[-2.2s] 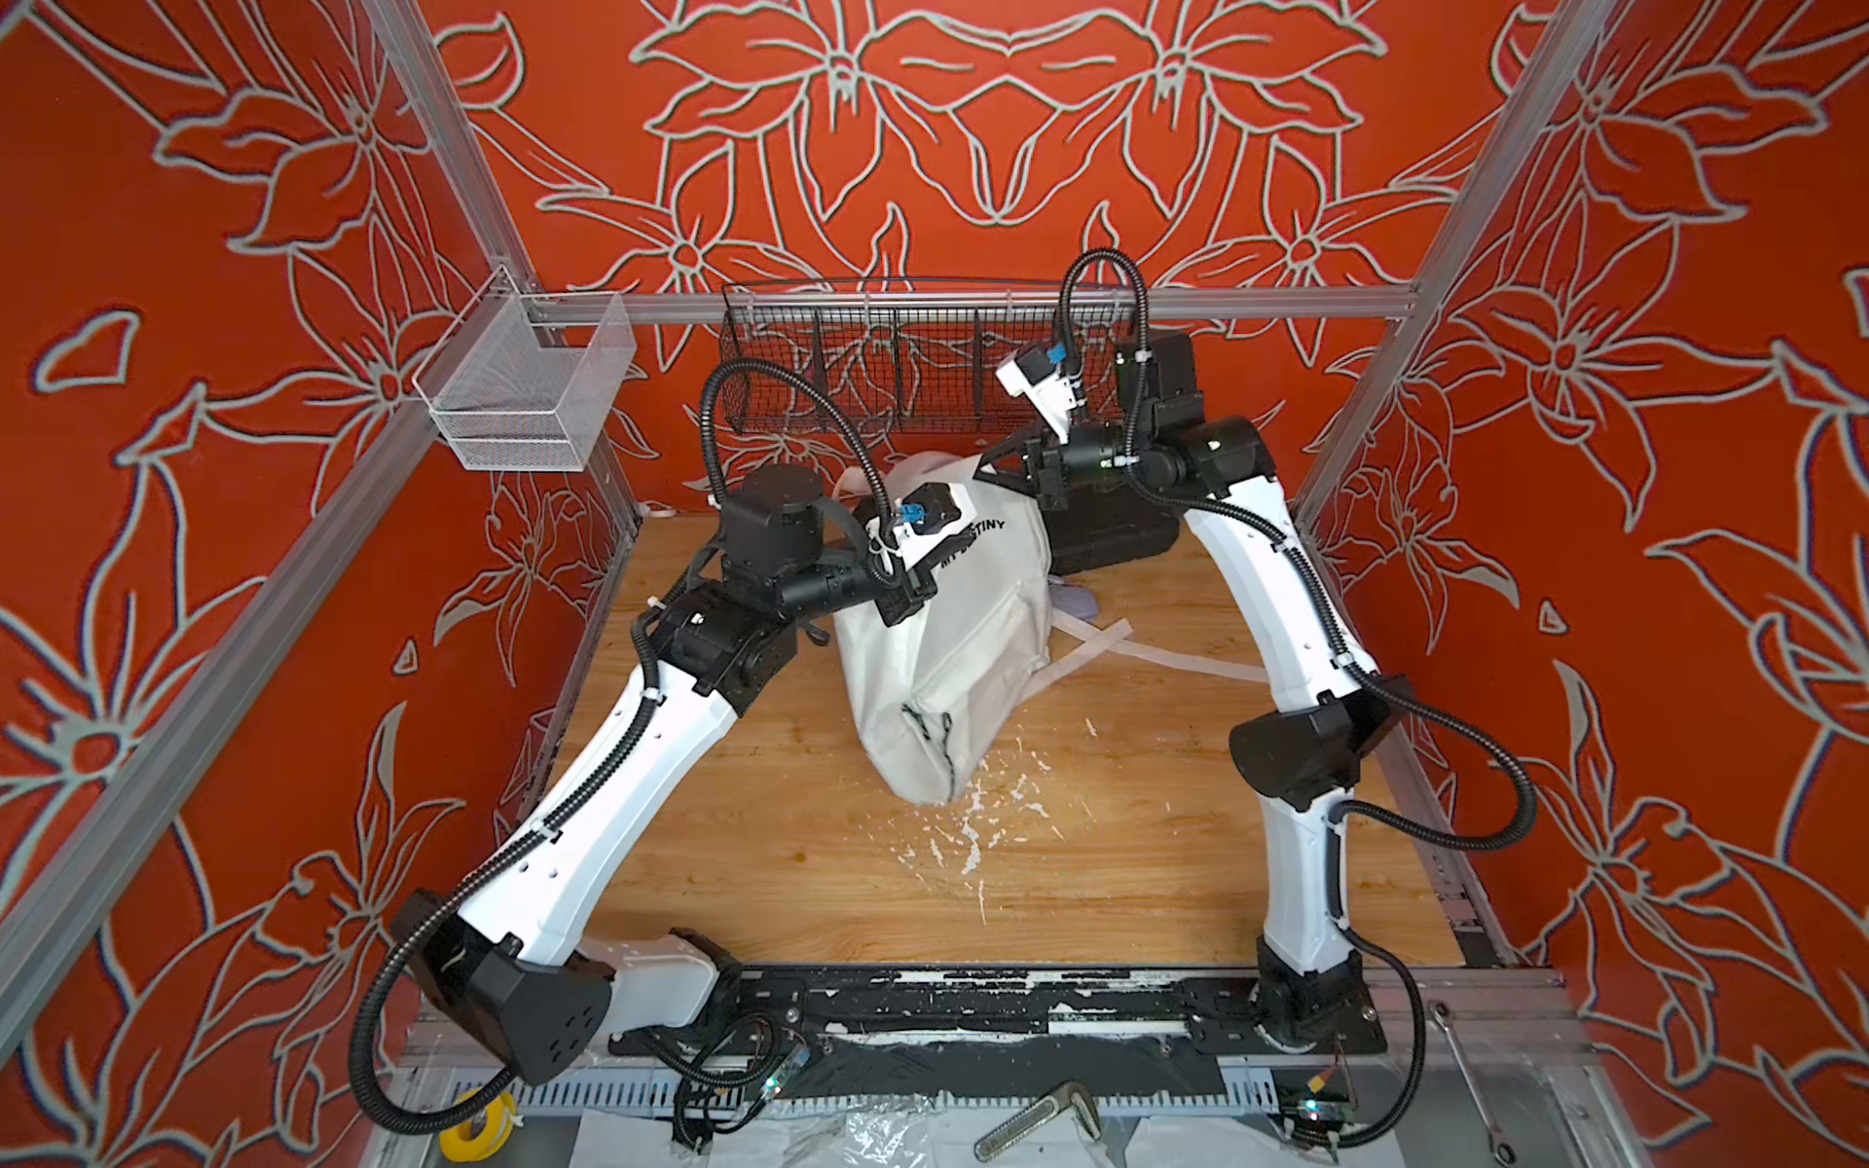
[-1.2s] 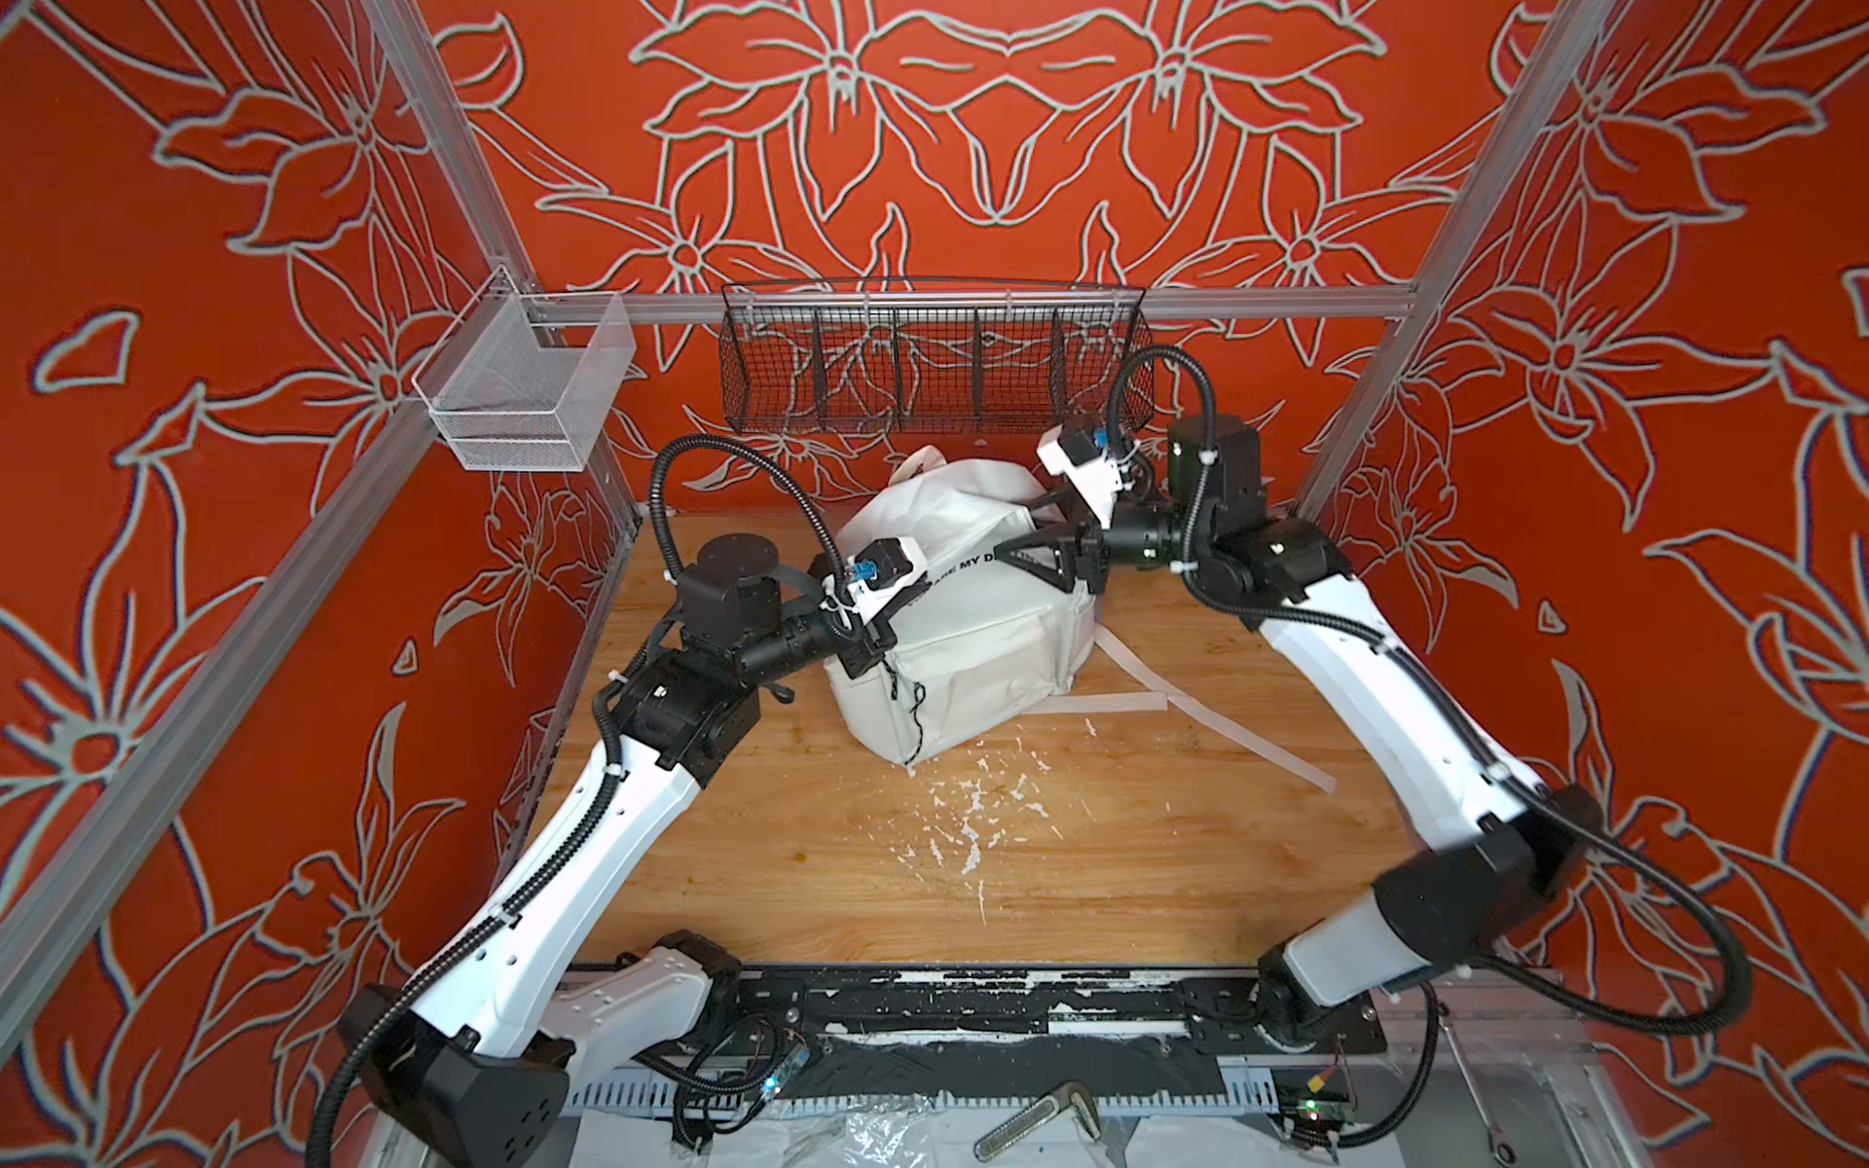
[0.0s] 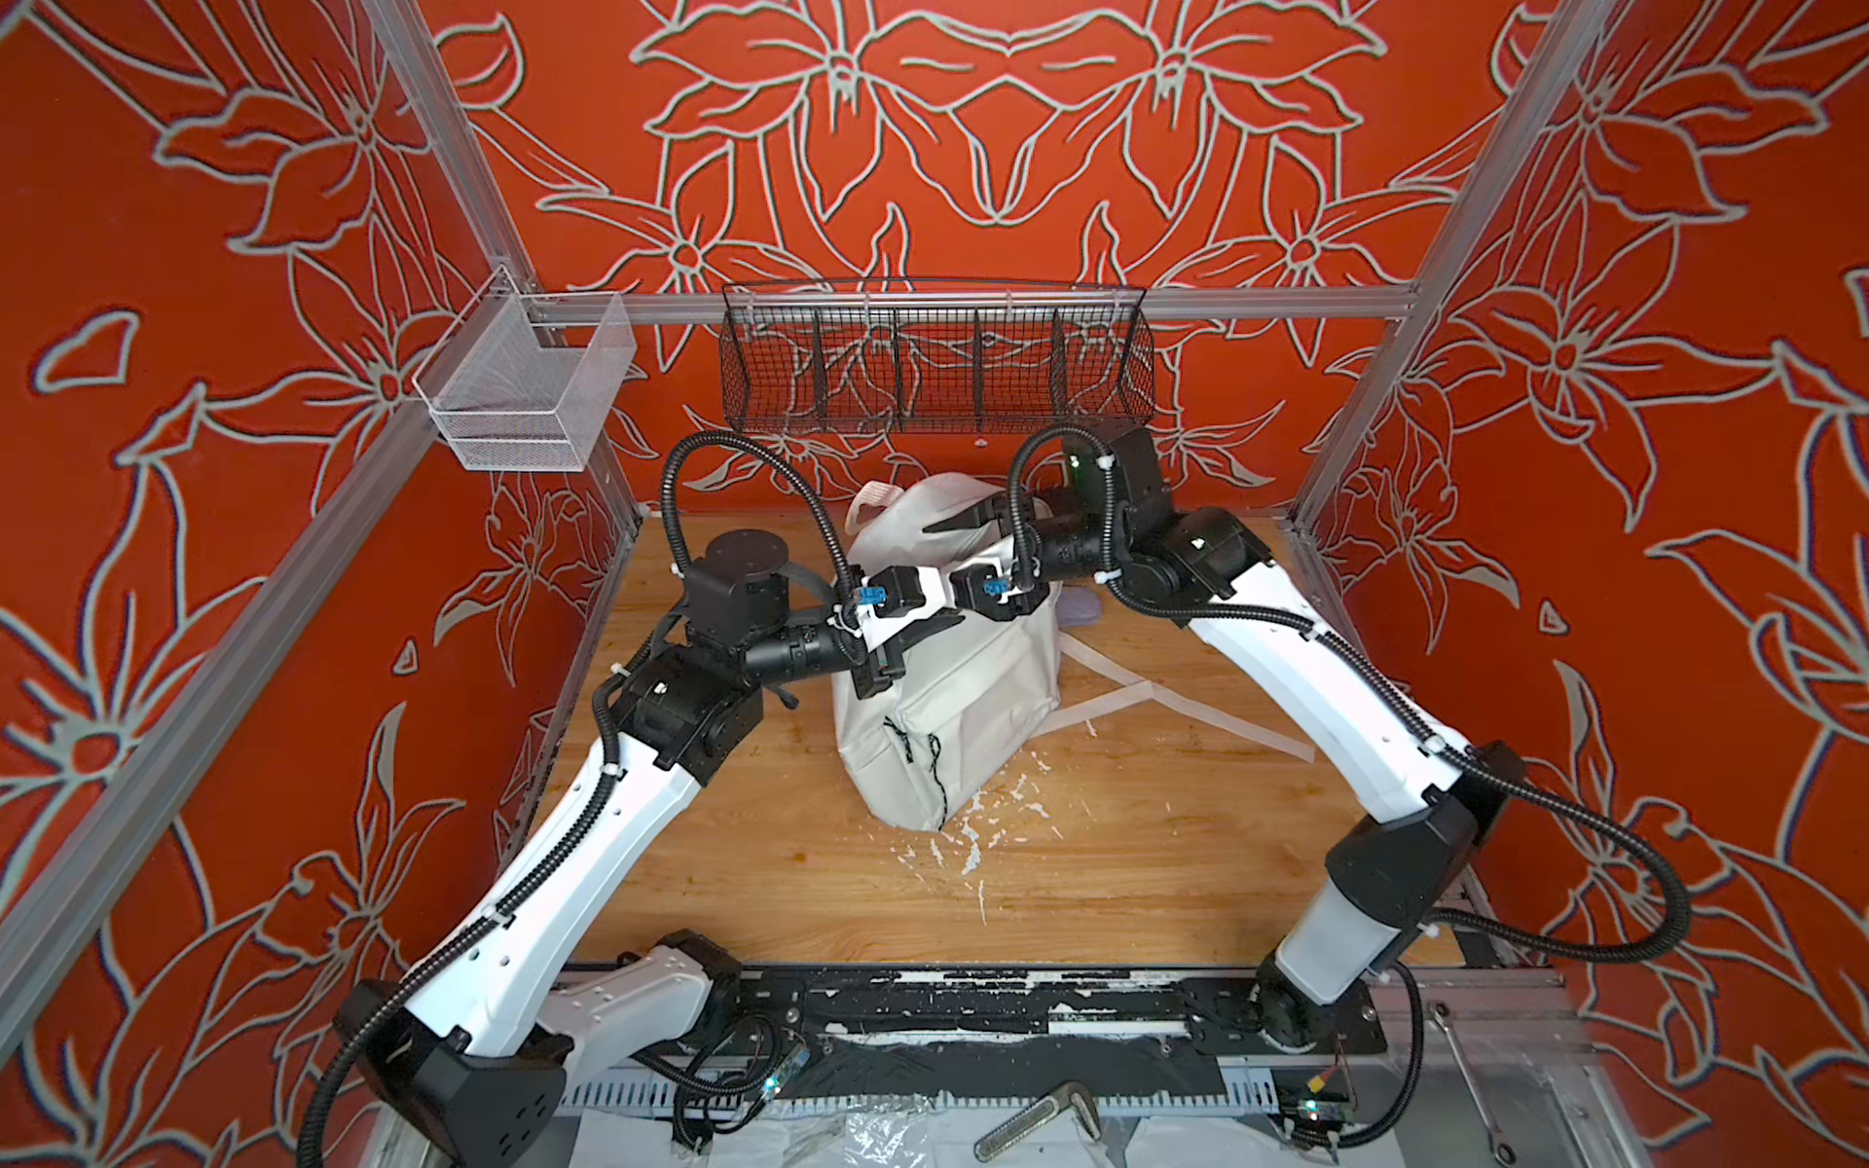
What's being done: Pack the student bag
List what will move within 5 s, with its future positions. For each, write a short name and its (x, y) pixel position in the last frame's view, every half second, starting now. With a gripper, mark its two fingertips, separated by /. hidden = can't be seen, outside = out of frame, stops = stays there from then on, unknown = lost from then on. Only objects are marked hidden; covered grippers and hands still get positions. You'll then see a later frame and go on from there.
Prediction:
white backpack: (946, 651) (929, 657) (949, 631) (953, 614) (961, 598) (969, 590) (967, 584) (953, 644) (940, 704) (917, 718) (910, 721)
robot's left gripper: (960, 614)/(961, 615) (952, 623)/(952, 625) (920, 645)/(921, 646) (908, 665)/(909, 666) (898, 677)/(898, 678) (897, 686)/(898, 687) (864, 605)/(918, 677) (927, 553)/(940, 566) (837, 636)/(837, 636) (733, 685)/(797, 654) (775, 758)/(828, 726)
robot's right gripper: (939, 595)/(926, 536) (926, 534)/(926, 533) (949, 516)/(949, 515) (961, 495)/(961, 494) (975, 477)/(976, 476) (979, 464)/(980, 464) (981, 480)/(982, 479) (974, 514)/(974, 513) (964, 521)/(988, 488) (960, 666)/(983, 642) (925, 787)/(942, 766)

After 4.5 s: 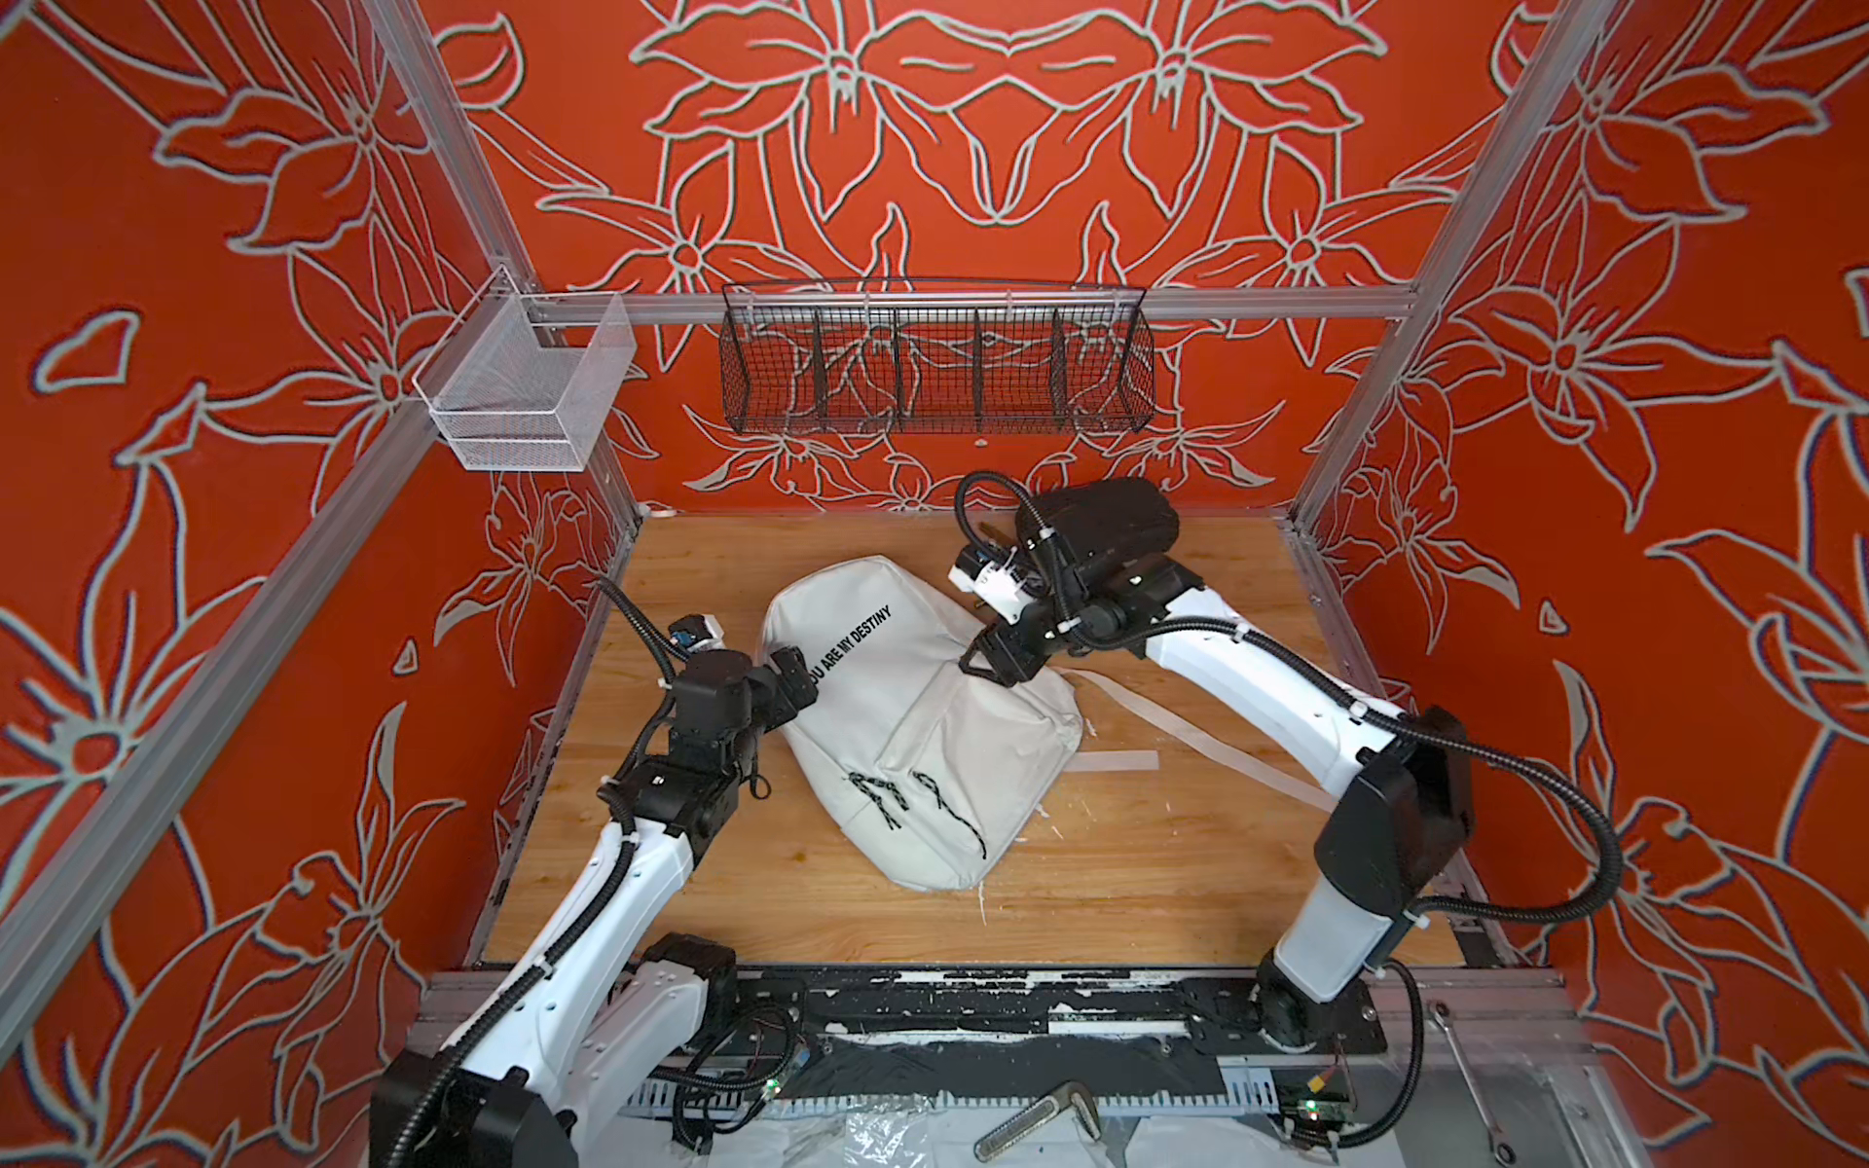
white backpack: (917, 718) (910, 721) (906, 721) (901, 721) (901, 723) (897, 728) (898, 725) (905, 715) (905, 719) (902, 721) (854, 719)
robot's left gripper: (733, 685)/(797, 654) (775, 758)/(828, 726) (808, 797)/(850, 766) (821, 780)/(825, 778) (812, 779)/(815, 777) (793, 778)/(795, 776) (782, 780)/(784, 778) (768, 744)/(807, 730) (843, 665)/(890, 669) (822, 575)/(870, 567) (765, 676)/(810, 651)
robot's right gripper: (960, 667)/(983, 642) (925, 787)/(942, 766) (911, 803)/(923, 787) (924, 775)/(924, 775) (947, 732)/(947, 732) (977, 691)/(977, 691) (978, 678)/(978, 678) (975, 659)/(975, 659) (978, 656)/(1006, 646) (975, 602)/(1006, 592) (946, 638)/(977, 627)

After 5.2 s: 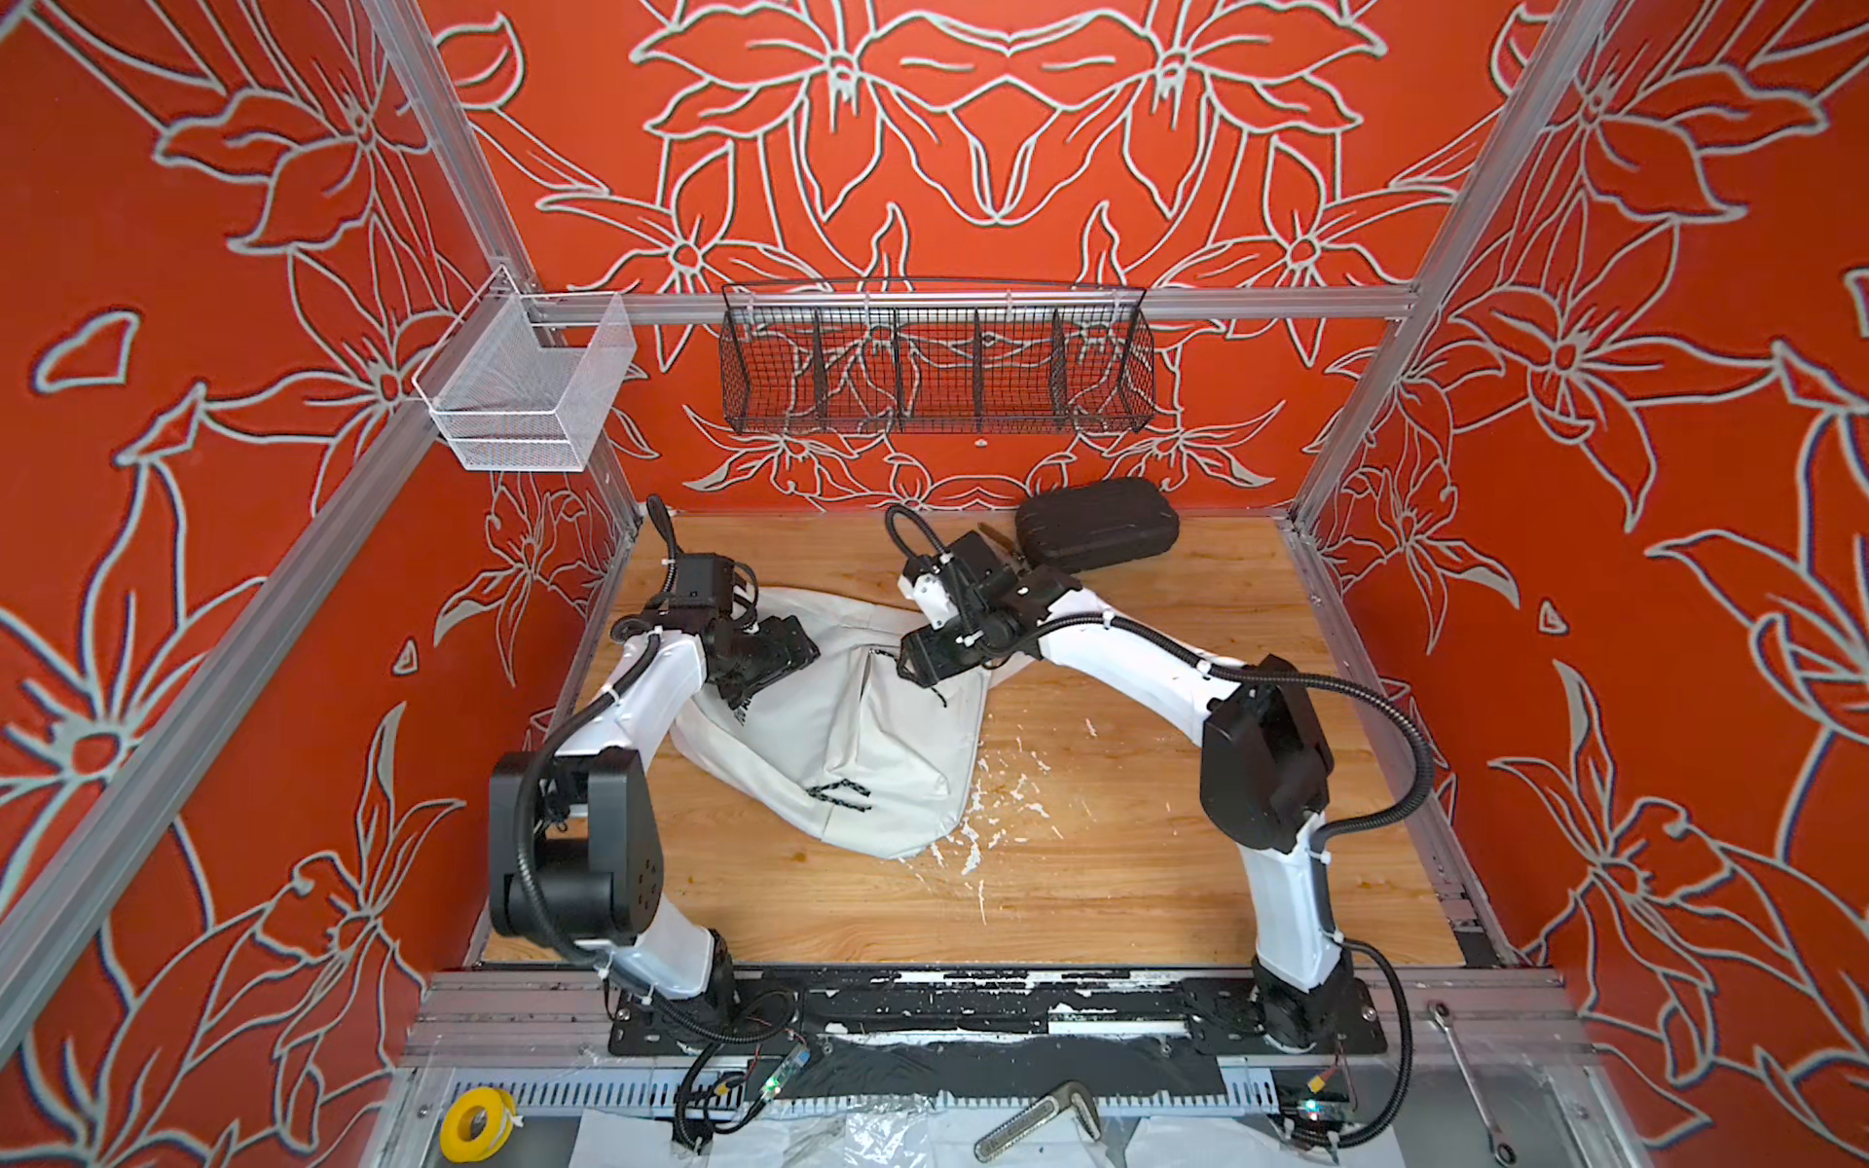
white backpack: (835, 718) (835, 721) (835, 721) (833, 721) (844, 733) (854, 748) (870, 755) stops
robot's left gripper: (772, 678)/(818, 655) (791, 714)/(835, 695) (794, 727)/(837, 707) (792, 731)/(835, 712) (795, 728)/(838, 707) (812, 662)/(854, 647) (870, 588)/(910, 583) stops
robot's right gripper: (901, 670)/(935, 658) (865, 692)/(902, 687) (857, 696)/(889, 693) (853, 701)/(891, 694) (886, 704)/(886, 704) (898, 715)/(899, 715) (927, 724)/(928, 723) (964, 638)/(995, 600) (1017, 618)/(1040, 576) (1039, 622)/(1060, 581) (1050, 643)/(1066, 611)

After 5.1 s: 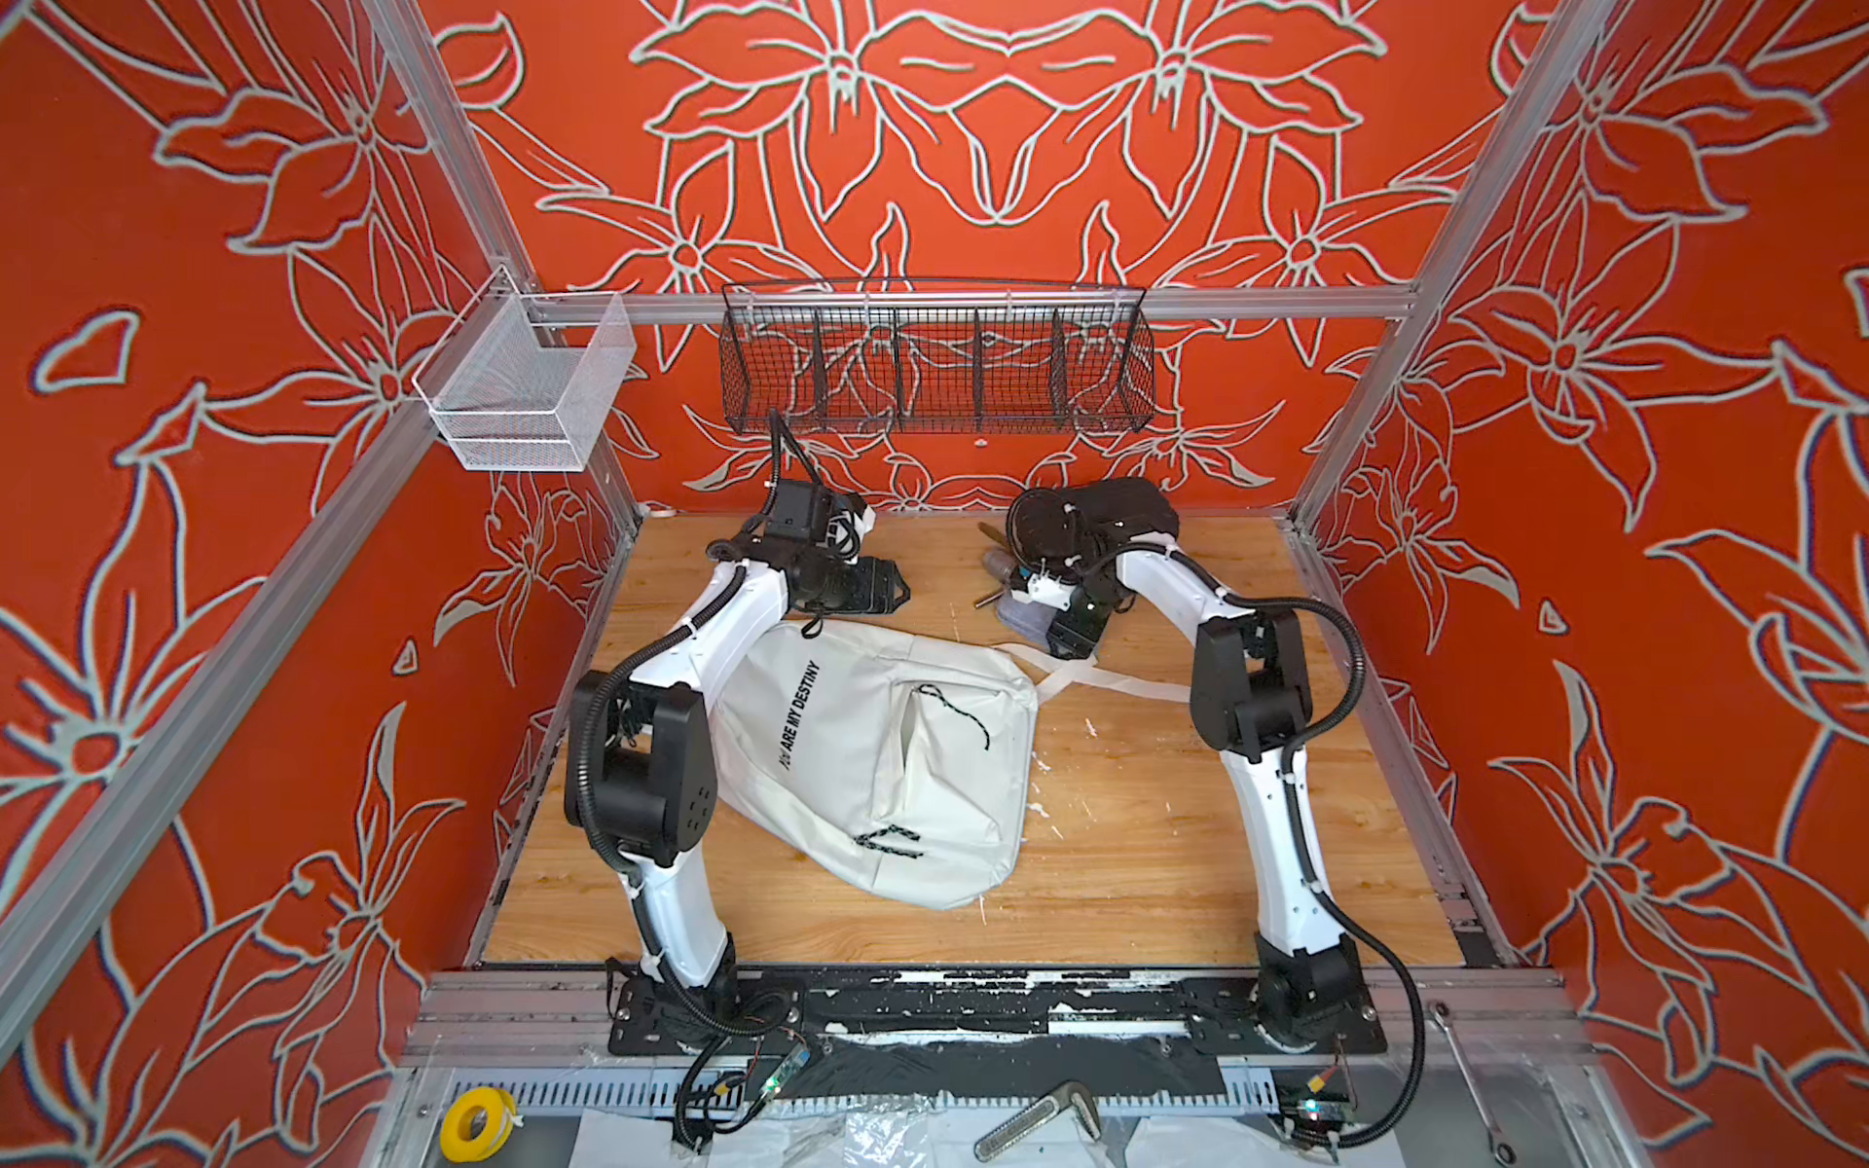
lavender pouch: (1046, 619) (1038, 601) (992, 566) (931, 585) (916, 589) (901, 604) (881, 637) (859, 656) (844, 659) (844, 678) (863, 699)
robot's left gripper: (867, 594)/(909, 595) (868, 605)/(911, 602) (878, 600)/(919, 595) (902, 611)/(942, 604) (898, 617)/(932, 607) (903, 620)/(919, 617) (867, 646)/(882, 642) (843, 654)/(857, 648) (829, 662)/(845, 658) (833, 674)/(849, 670) (859, 694)/(874, 688)
robot's right gripper: (1055, 656)/(1071, 624) (1054, 640)/(1070, 614) (1004, 594)/(1023, 566) (928, 633)/(956, 615) (911, 649)/(941, 633) (903, 671)/(933, 651) (870, 691)/(905, 683) (876, 746)/(921, 719) (898, 718)/(945, 710) (917, 728)/(926, 727) (924, 732)/(924, 732)

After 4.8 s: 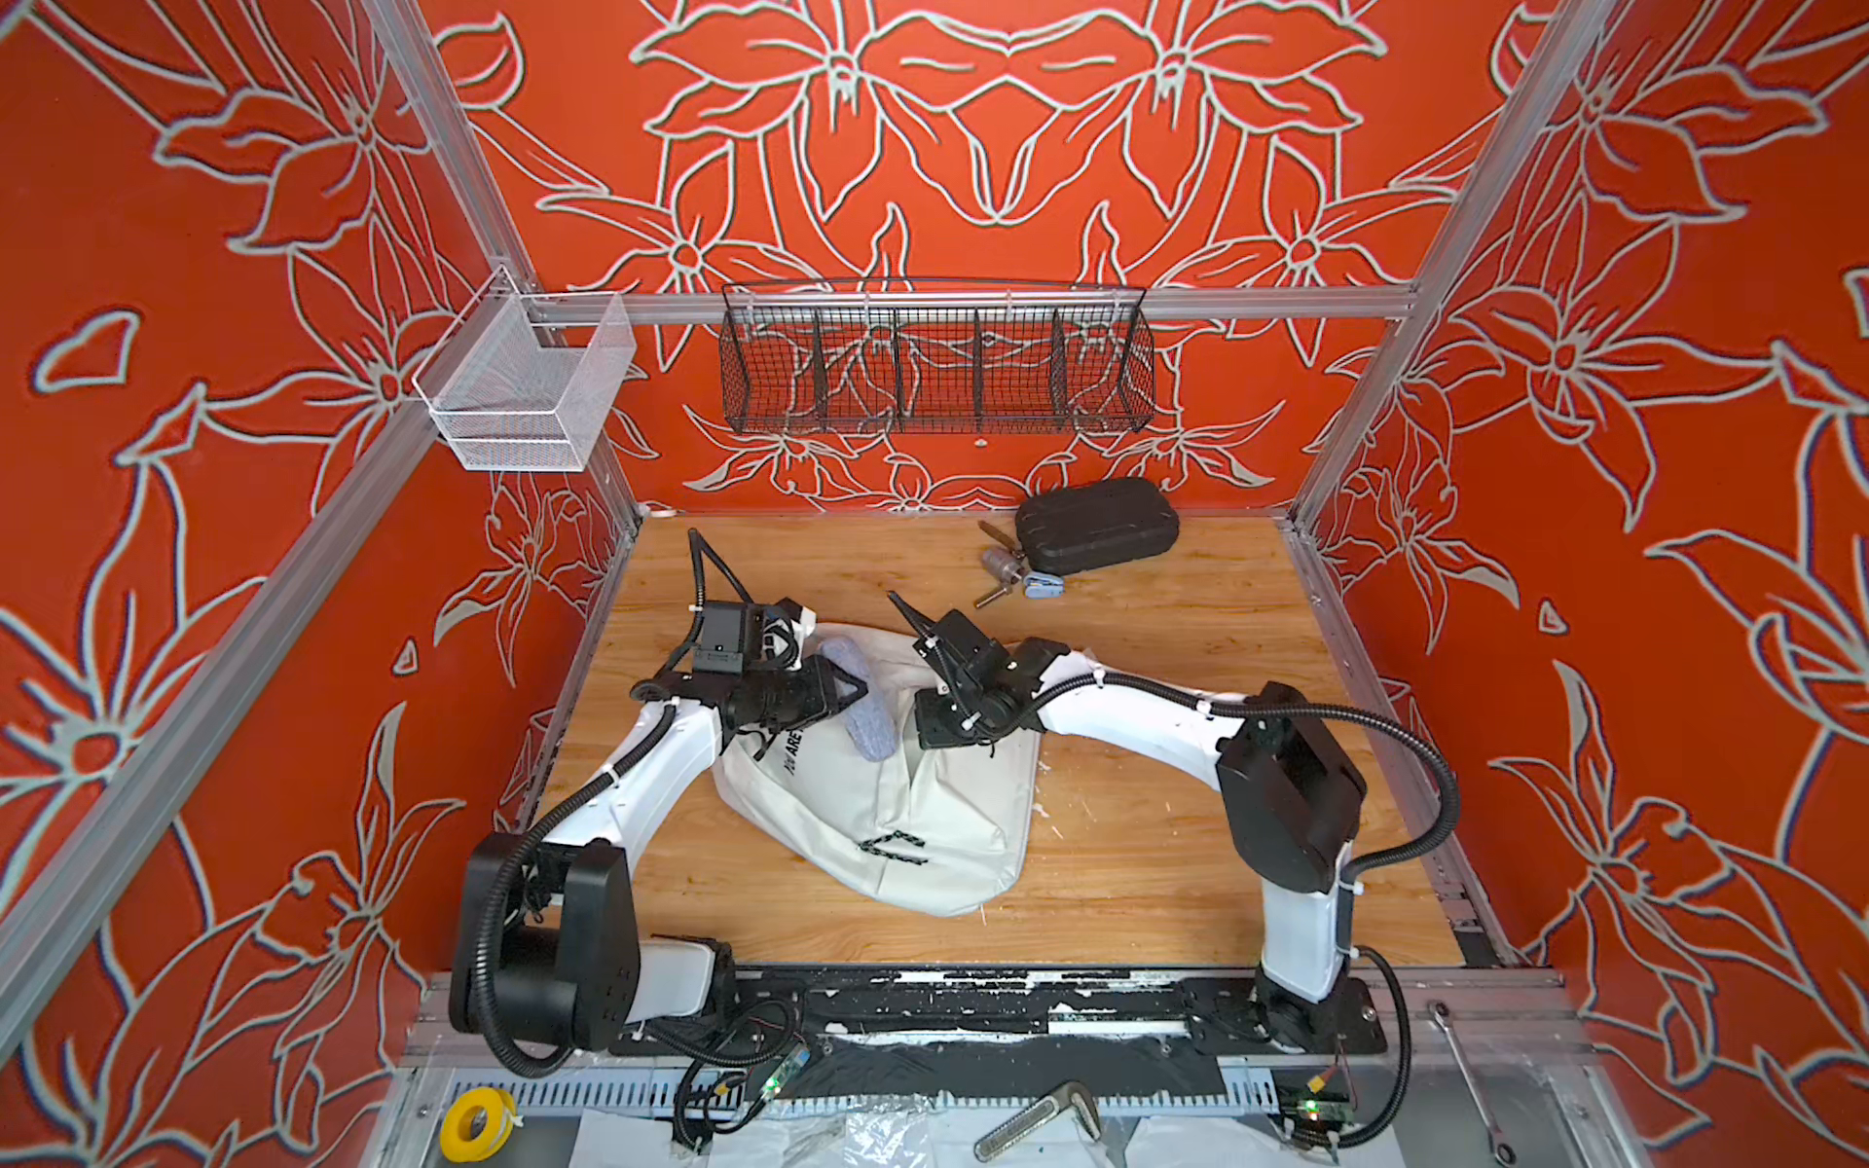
white backpack: (882, 765) (880, 761) (875, 755) (867, 746) (864, 742) (864, 739) (857, 736) (850, 730) stops
robot's left gripper: (849, 696)/(864, 690) (856, 702)/(872, 696) (869, 695)/(883, 689) (884, 710)/(897, 706) (893, 715)/(906, 713) (898, 718)/(912, 715) (895, 721)/(909, 717) (892, 700)/(904, 694) (848, 693)/(898, 677) (842, 701)/(876, 690) (882, 697)/(882, 697)
robot's right gripper: (929, 732)/(930, 732) (918, 729)/(918, 729) (906, 704)/(906, 704) (907, 697)/(908, 697) (908, 681)/(908, 681) (913, 677)/(914, 677) (913, 676)/(913, 676) (891, 659)/(891, 659) stops

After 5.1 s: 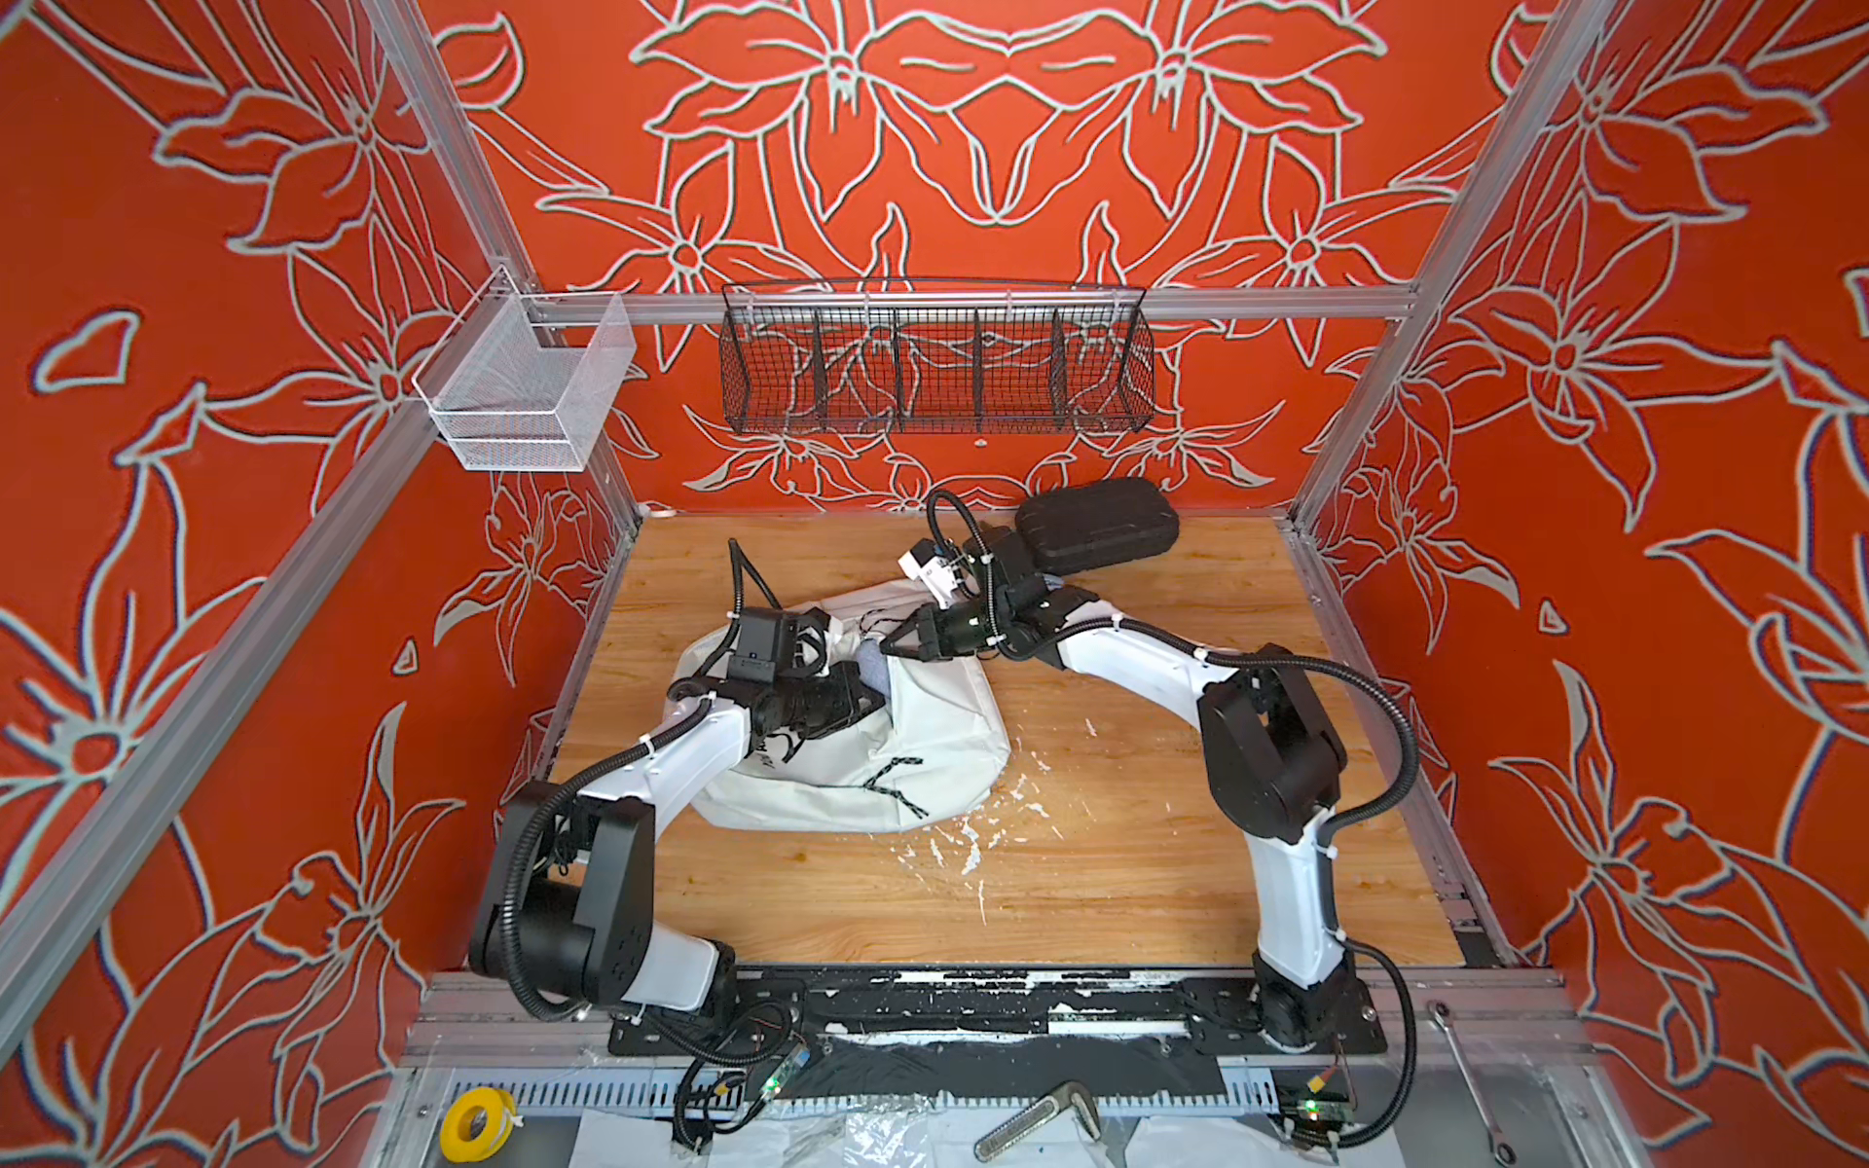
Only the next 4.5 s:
robot's left gripper: (884, 701)/(884, 701) (881, 672)/(881, 672) (863, 671)/(882, 666) (832, 650)/(866, 647) (820, 636)/(857, 634) (830, 620)/(866, 618) (839, 621)/(874, 617) (843, 631)/(878, 627) stops
robot's right gripper: (881, 650)/(881, 650) (874, 665)/(874, 665) (883, 660)/(895, 661) (949, 589)/(989, 560) (1026, 605)/(1056, 572) (1026, 606)/(1052, 576) (1027, 643)/(1046, 622) (1019, 593)/(1040, 569) (1016, 605)/(1038, 583) (1027, 638)/(1046, 625)

